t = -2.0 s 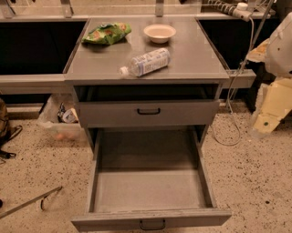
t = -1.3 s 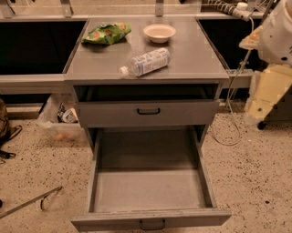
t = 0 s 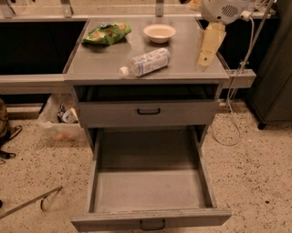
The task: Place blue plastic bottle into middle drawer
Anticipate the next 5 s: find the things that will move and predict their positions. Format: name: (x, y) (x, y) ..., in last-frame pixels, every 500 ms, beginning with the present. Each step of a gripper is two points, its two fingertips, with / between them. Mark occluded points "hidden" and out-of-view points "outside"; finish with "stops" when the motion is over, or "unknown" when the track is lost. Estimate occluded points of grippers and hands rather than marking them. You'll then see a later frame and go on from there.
clear plastic bottle with blue label: (147, 63) (147, 63) (147, 63) (147, 63) (147, 63) (147, 63) (147, 63) (147, 63) (146, 65) (149, 64) (152, 57)
robot gripper with yellow fingers: (200, 70)/(188, 5) (186, 71)/(175, 12) (171, 73)/(160, 17) (156, 75)/(143, 22) (150, 76)/(137, 24) (153, 79)/(142, 30) (153, 83)/(144, 38) (150, 85)/(142, 44) (149, 84)/(141, 51) (149, 80)/(142, 52) (151, 71)/(146, 47)

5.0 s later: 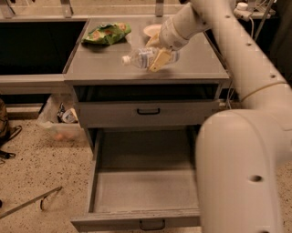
clear plastic bottle with blue label: (152, 57) (161, 48) (161, 52) (159, 58) (158, 71) (154, 89) (146, 116) (145, 132) (148, 159) (147, 167) (145, 174)
robot gripper with yellow fingers: (151, 71)/(146, 47) (156, 63)/(156, 36) (156, 66)/(157, 40) (154, 72)/(156, 47) (151, 84)/(158, 59) (147, 102)/(156, 77) (139, 128)/(146, 105) (139, 143)/(146, 120) (142, 170)/(149, 148) (141, 177)/(148, 156) (140, 184)/(146, 163)

